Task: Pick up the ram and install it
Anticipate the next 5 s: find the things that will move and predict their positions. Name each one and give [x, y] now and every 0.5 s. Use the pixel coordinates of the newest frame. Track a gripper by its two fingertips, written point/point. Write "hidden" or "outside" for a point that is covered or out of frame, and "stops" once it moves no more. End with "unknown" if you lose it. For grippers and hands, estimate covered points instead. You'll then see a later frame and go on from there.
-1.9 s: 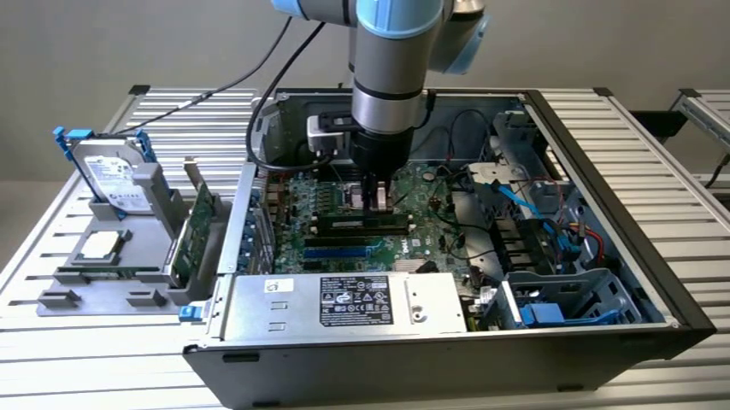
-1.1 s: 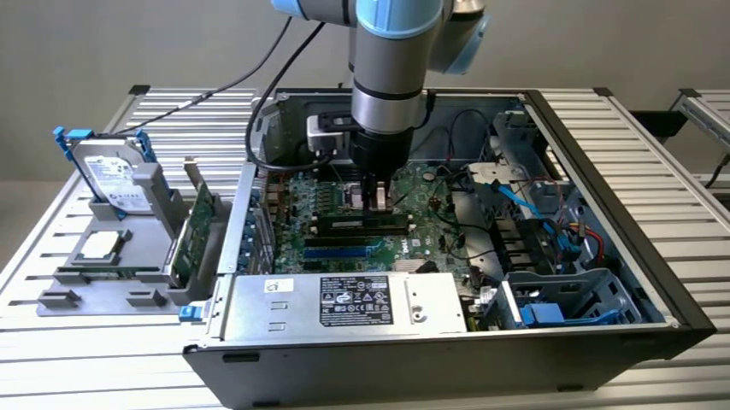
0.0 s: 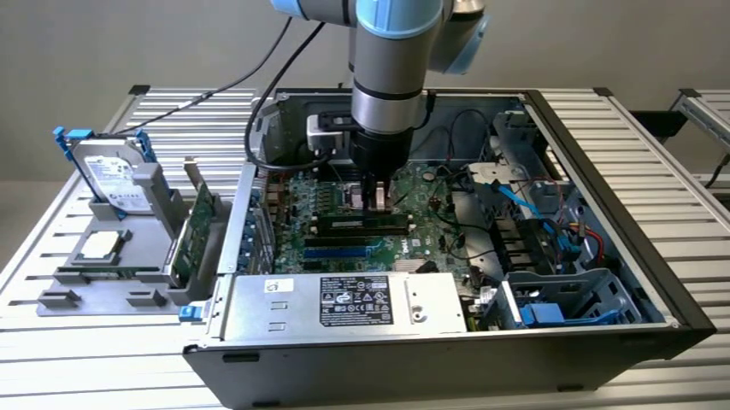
gripper: [368, 221]/[369, 223] [368, 221]/[369, 223] [368, 221]/[369, 223] [368, 222]/[368, 224] [368, 222]/[368, 225] [368, 218]/[369, 229] [367, 213]/[370, 232] [367, 207]/[370, 228] [367, 200]/[370, 221] stops

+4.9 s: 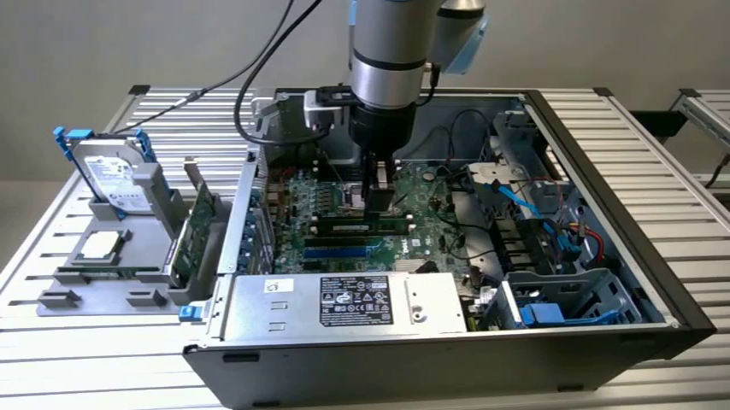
gripper: [367, 196]/[371, 217] [368, 198]/[370, 215] [368, 203]/[369, 210] [369, 206]/[369, 206] [369, 206]/[369, 206] [369, 206]/[369, 206] [368, 209]/[368, 210] stops

